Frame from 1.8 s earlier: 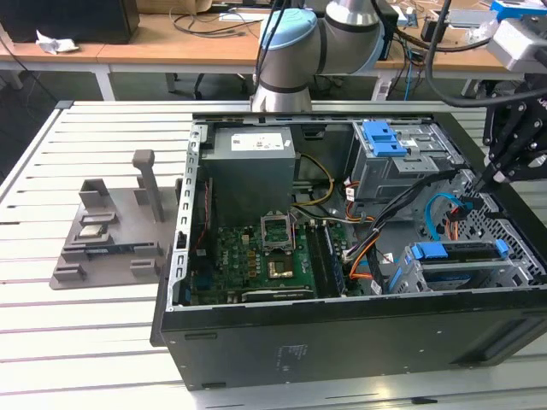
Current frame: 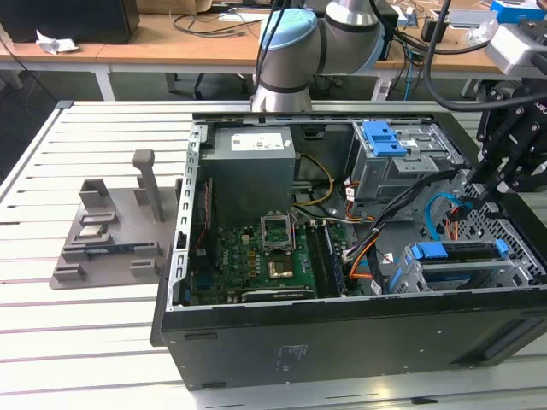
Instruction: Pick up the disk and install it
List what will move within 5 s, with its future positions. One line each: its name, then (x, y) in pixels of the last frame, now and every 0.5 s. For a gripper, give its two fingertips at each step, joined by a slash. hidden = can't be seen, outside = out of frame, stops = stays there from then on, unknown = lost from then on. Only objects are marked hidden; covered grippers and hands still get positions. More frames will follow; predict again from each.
gripper: (480, 184)/(491, 201) (474, 187)/(485, 203) (473, 195)/(484, 210) (471, 198)/(482, 213) (471, 199)/(481, 213) (473, 204)/(477, 210) (473, 204)/(477, 210) (475, 213)/(479, 220) (480, 221)/(484, 228) (479, 219)/(486, 230) (481, 223)/(484, 227)

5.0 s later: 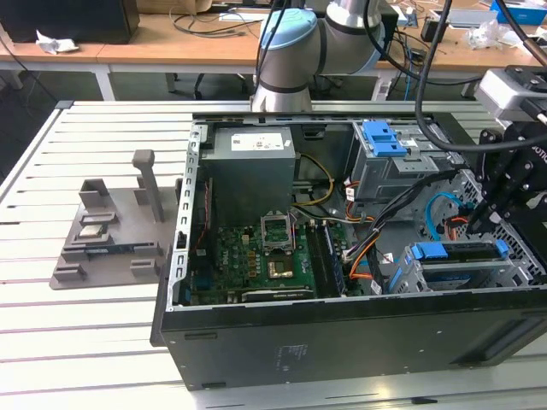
gripper: (481, 223)/(484, 227) (486, 231)/(489, 235) (484, 235)/(487, 239) (483, 235)/(486, 239) (482, 235)/(485, 239) (482, 235)/(485, 239) (482, 236)/(485, 240) (481, 237)/(483, 242) (480, 239)/(482, 243) (478, 235)/(484, 245) (486, 221)/(488, 224)

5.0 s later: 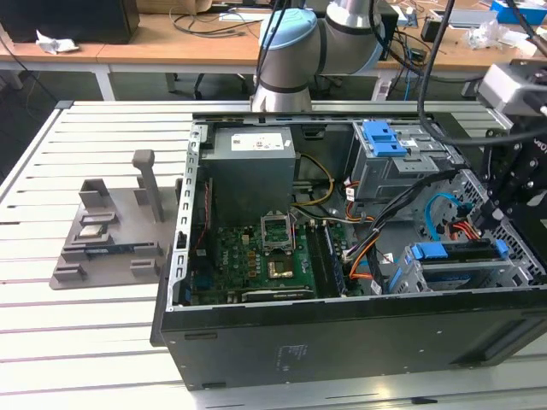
gripper: (486, 221)/(488, 224) (495, 204)/(495, 204) (498, 199)/(498, 199) (498, 199)/(499, 199) (497, 197)/(500, 200) (492, 190)/(504, 207) (478, 194)/(490, 211) (468, 197)/(480, 214) (464, 204)/(476, 221) (463, 206)/(475, 223) (466, 212)/(471, 218)

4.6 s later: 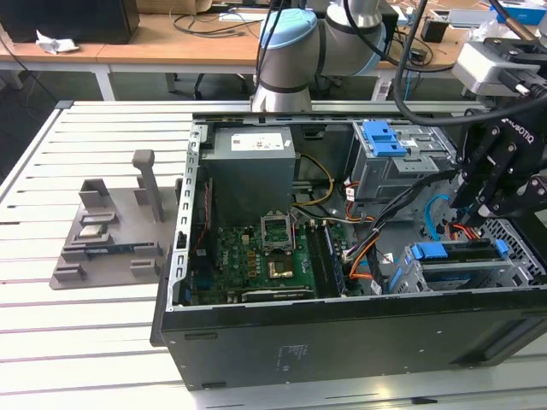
blue SATA cable: (444, 213) (445, 216) (446, 218) (447, 221) stops
gripper: (463, 206)/(475, 223) (467, 213)/(470, 217) (470, 217)/(472, 221) (476, 230)/(479, 234) (476, 239)/(479, 242) (476, 241)/(478, 245) (475, 243)/(477, 247) (474, 244)/(477, 248) (471, 240)/(474, 244) (467, 236)/(469, 239) (466, 237)/(469, 241)

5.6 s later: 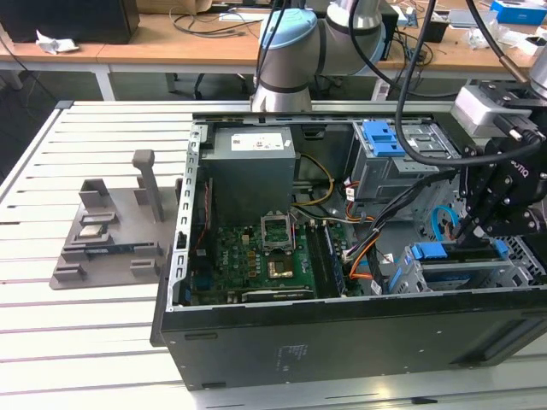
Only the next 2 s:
gripper: (467, 238)/(469, 242) (465, 235)/(471, 244) (472, 222)/(477, 229) (482, 211)/(483, 211) (484, 208)/(485, 208)

